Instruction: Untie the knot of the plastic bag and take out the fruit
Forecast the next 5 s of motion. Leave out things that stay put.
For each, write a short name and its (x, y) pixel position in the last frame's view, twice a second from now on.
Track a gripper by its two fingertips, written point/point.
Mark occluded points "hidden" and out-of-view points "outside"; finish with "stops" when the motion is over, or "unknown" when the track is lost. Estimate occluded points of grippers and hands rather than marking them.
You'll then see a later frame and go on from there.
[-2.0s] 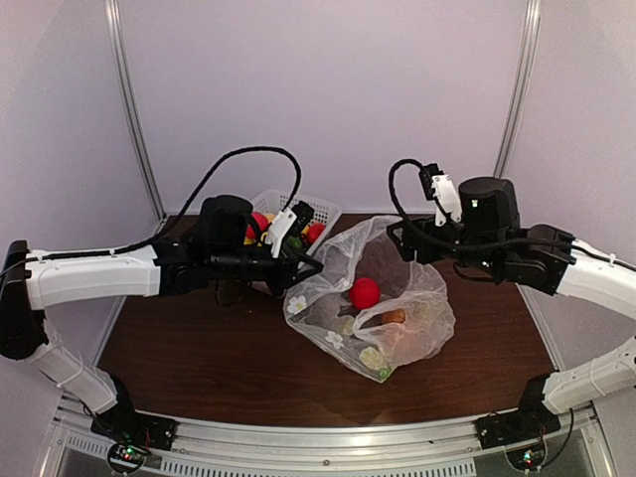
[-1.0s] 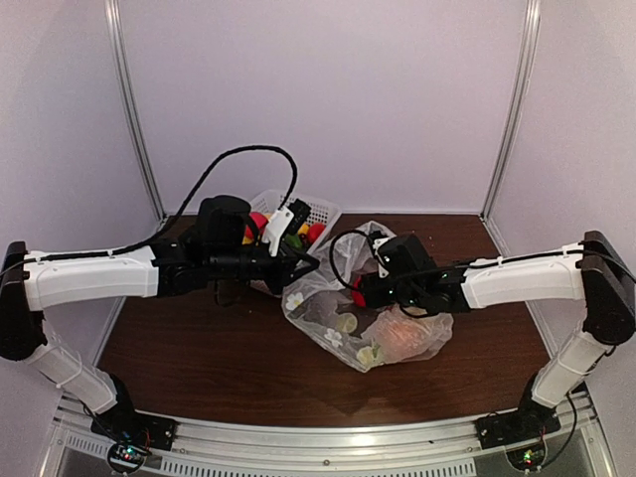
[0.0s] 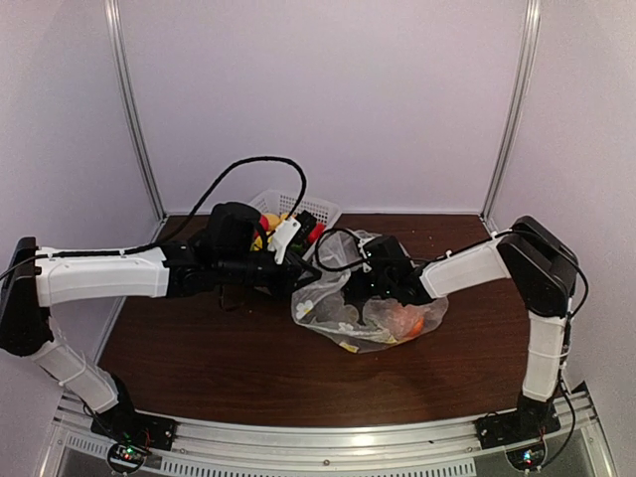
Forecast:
translucent printed plastic bag: (367, 294) (366, 293) (372, 298) (376, 314) (373, 304) (376, 301) stops
red fruit: (357, 286) (356, 287) (365, 292) (374, 309) (367, 287) (351, 258) (327, 252) (311, 261) (309, 264) stops
orange: (405, 321) (403, 318) (414, 332) (420, 338) (420, 338) (420, 334) stops
robot's left gripper: (320, 275)/(320, 275) (320, 275)/(320, 275) (320, 275)/(320, 275) (319, 276)/(319, 276) (318, 276)/(318, 276) (280, 234)/(306, 259) (279, 215)/(296, 258) (297, 231)/(306, 278) (308, 245)/(313, 291) (309, 249)/(313, 287) (307, 246)/(313, 282)
robot's right gripper: (342, 280)/(372, 275) (344, 279)/(364, 274) (357, 293)/(377, 286) (367, 311)/(387, 303) (373, 290)/(390, 283) (355, 248)/(374, 242) (321, 248)/(335, 238) (305, 269)/(316, 258) (305, 269)/(315, 259) (304, 268)/(315, 257) (318, 260)/(335, 244)

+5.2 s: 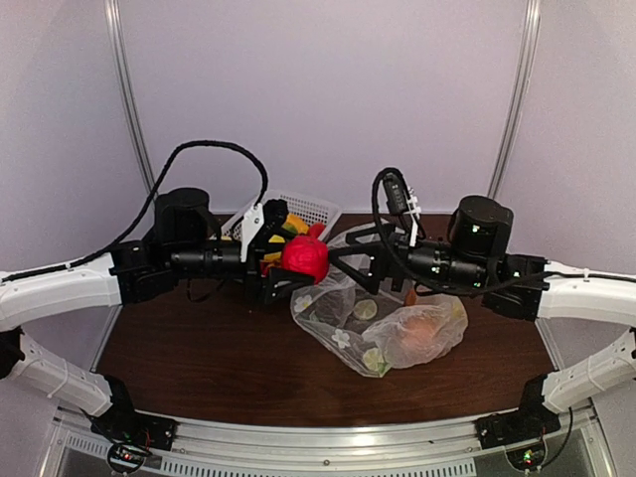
translucent printed plastic bag: (377, 300) (377, 300) (377, 300) (377, 300) (377, 300) (377, 300) (377, 300) (377, 300) (376, 299) (375, 295) (372, 285)
red fruit: (305, 259) (269, 213) (252, 216) (251, 224) (251, 228) (250, 229) (249, 230) (249, 230) hidden hidden (249, 230)
orange: (419, 332) (419, 332) (419, 332) (419, 332) (419, 332) (419, 332) (419, 332) (419, 332) (418, 332) (416, 330) (407, 316)
small brown fruit: (416, 300) (416, 300) (416, 300) (416, 300) (416, 300) (416, 300) (416, 300) (416, 300) (416, 300) (413, 298) (400, 293)
robot's left gripper: (304, 243)/(312, 277) (265, 205)/(283, 225) (238, 203)/(258, 210) (240, 222)/(260, 228) (233, 224)/(257, 231) (228, 222)/(257, 230) (242, 184)/(269, 194) (305, 234)/(323, 246) (323, 264)/(335, 273) (332, 271)/(332, 271) (334, 266)/(334, 266)
robot's right gripper: (329, 254)/(347, 238) (362, 255)/(389, 242) (400, 254)/(435, 248) (408, 262)/(442, 259) (412, 267)/(444, 266) (414, 269)/(447, 268) (428, 277)/(463, 277) (424, 288)/(457, 289) (430, 289)/(443, 290) (429, 289)/(429, 289) (419, 251)/(419, 251)

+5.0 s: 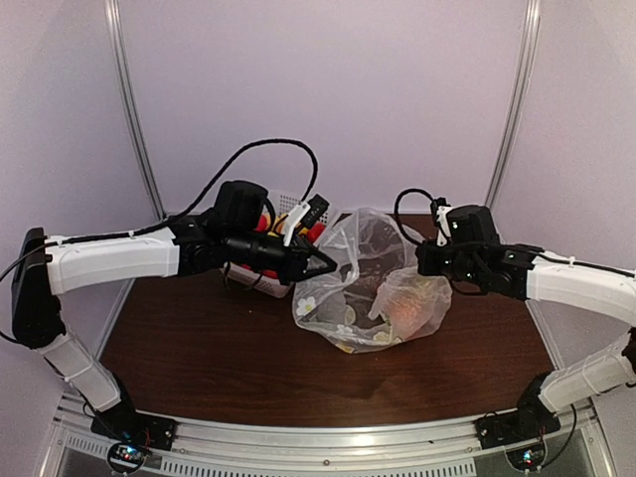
translucent printed plastic bag: (372, 284) (370, 289) (369, 289) (372, 294) (375, 291) (374, 289) (374, 294) (380, 302) stops
robot's left gripper: (335, 267)/(335, 267) (330, 267)/(330, 267) (327, 266)/(327, 266) (324, 261)/(324, 261) (324, 260)/(324, 260) (325, 261)/(325, 261) (325, 263)/(325, 263) (325, 263)/(325, 264) stops
robot's right gripper: (417, 251)/(420, 251) (409, 235)/(433, 234) (356, 276)/(386, 271) (400, 310)/(440, 305) (412, 293)/(442, 289) (371, 274)/(398, 268) (369, 302)/(405, 293) (401, 317)/(439, 309) (394, 293)/(428, 287) (378, 289)/(409, 281) (389, 304)/(428, 295)

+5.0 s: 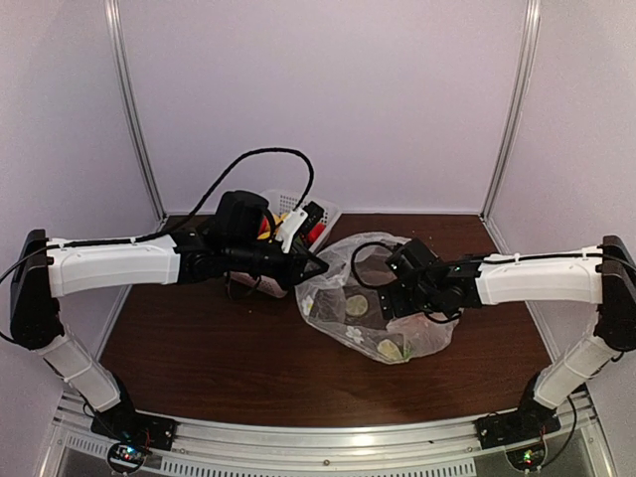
orange: (412, 317) (411, 312) (406, 303) (391, 290) (372, 291) (373, 276) (369, 272) (347, 279) (331, 283) (326, 285) (325, 286)
robot's left gripper: (326, 268)/(327, 268) (326, 268)/(327, 268) (327, 268)/(327, 268) (327, 270)/(327, 270) (324, 274)/(324, 274) (320, 271)/(322, 273) (285, 219)/(306, 244) (318, 247)/(327, 295) (324, 261)/(332, 310) (326, 265)/(333, 311) (327, 265)/(334, 314)
robot's right gripper: (384, 301)/(423, 291) (400, 305)/(437, 299) (400, 306)/(428, 302) (384, 292)/(409, 287) (370, 294)/(387, 285) (376, 279)/(386, 271) (376, 273)/(386, 265) (349, 280)/(360, 272) (335, 286)/(344, 276) (331, 288)/(340, 278) (329, 290)/(339, 280)

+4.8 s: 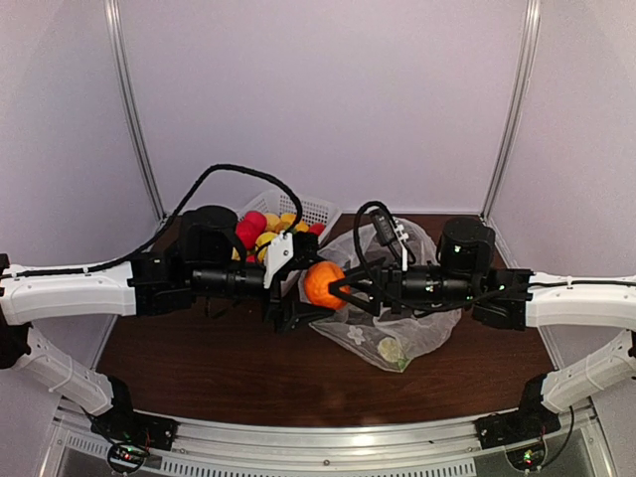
orange: (325, 285) (324, 287) (322, 276) (304, 238) (276, 200) (273, 212) (270, 217) stops
robot's left gripper: (326, 265)/(333, 313) (327, 269)/(333, 310) (327, 267)/(334, 307) (294, 221)/(310, 248) (264, 195)/(287, 202) (262, 209)/(286, 214) (257, 206)/(287, 212) (254, 204)/(285, 209) (247, 180)/(277, 189) (304, 235)/(322, 257) (307, 267)/(321, 285)
robot's right gripper: (330, 288)/(340, 279) (329, 290)/(339, 280) (340, 276)/(358, 264) (400, 240)/(430, 238) (405, 253)/(438, 249) (401, 263)/(435, 257) (397, 267)/(432, 260) (402, 265)/(436, 259) (412, 268)/(446, 261) (419, 278)/(458, 275) (423, 274)/(463, 277)

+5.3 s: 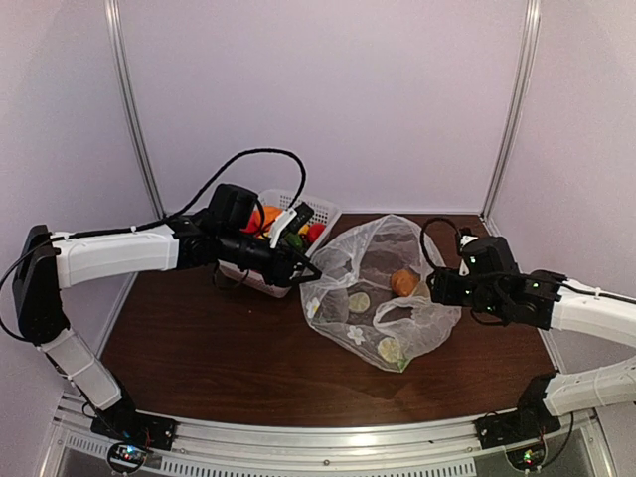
translucent printed plastic bag: (381, 293) (380, 291) (381, 291) (379, 290) (378, 291) (372, 296) (372, 298) (372, 291) (372, 286) (374, 283) (375, 281)
robot's left gripper: (313, 267)/(320, 276) (323, 278)/(323, 278) (327, 287)/(327, 287) (321, 278)/(321, 278) (321, 279)/(321, 279) (315, 272)/(315, 272) (320, 278)/(320, 278) (321, 281)/(321, 281) stops
robot's right gripper: (428, 280)/(453, 282) (434, 274)/(434, 274) (417, 261)/(445, 259) (405, 232)/(427, 231) (360, 264)/(382, 260) (375, 300)/(397, 294) (383, 291)/(406, 285) (375, 279)/(397, 277) (376, 273)/(404, 271) (377, 275)/(401, 274) (375, 273)/(396, 271)

